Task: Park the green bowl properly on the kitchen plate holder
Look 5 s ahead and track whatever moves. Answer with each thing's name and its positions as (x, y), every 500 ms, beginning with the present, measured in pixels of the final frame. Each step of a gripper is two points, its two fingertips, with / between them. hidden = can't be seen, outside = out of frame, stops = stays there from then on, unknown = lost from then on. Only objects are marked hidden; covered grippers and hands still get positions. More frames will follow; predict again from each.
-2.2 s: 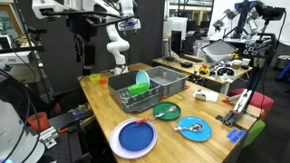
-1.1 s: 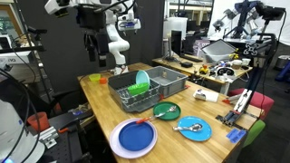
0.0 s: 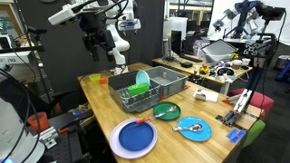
gripper: (111, 61)/(97, 61) (114, 53)/(100, 54) (121, 54)/(107, 55) (123, 54)/(108, 55) (122, 54)/(108, 55) (125, 55)/(113, 54) (129, 63)/(118, 61) (128, 62)/(118, 60) (127, 64)/(117, 62) (130, 72)/(124, 66) (141, 82)/(134, 77)

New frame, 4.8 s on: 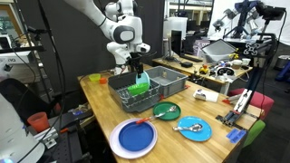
green bowl: (138, 89) (138, 89) (138, 89) (138, 89) (138, 89) (129, 86) (117, 81) (106, 77) (106, 73) (112, 75) (119, 82)
gripper: (138, 78)/(132, 72) (142, 85)/(134, 80) (143, 87)/(135, 83) (144, 90)/(137, 87) (144, 90)/(142, 89) (143, 90)/(143, 90) (124, 88)/(124, 87) (110, 81)/(110, 80) (108, 78)/(107, 78) (114, 80)/(114, 80) (120, 86)/(120, 85)

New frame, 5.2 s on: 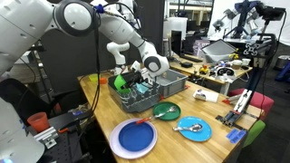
green bowl: (122, 85) (117, 83) (114, 82) (116, 81) (117, 82) (118, 83) (121, 84) (123, 85) (122, 86) stops
gripper: (120, 87)/(121, 87) (118, 86)/(118, 86) (112, 84)/(112, 84) (115, 84)/(116, 84) (117, 84)/(118, 84) (118, 84)/(118, 84) (122, 84)/(122, 84) (124, 86)/(124, 86) (123, 87)/(123, 87) (124, 90)/(124, 89) (124, 90)/(124, 89)

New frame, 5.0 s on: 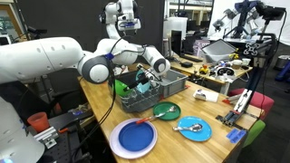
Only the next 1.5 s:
gripper: (124, 90)/(124, 89) (132, 83)/(132, 81) (145, 77)/(145, 73) (153, 72)/(153, 67)

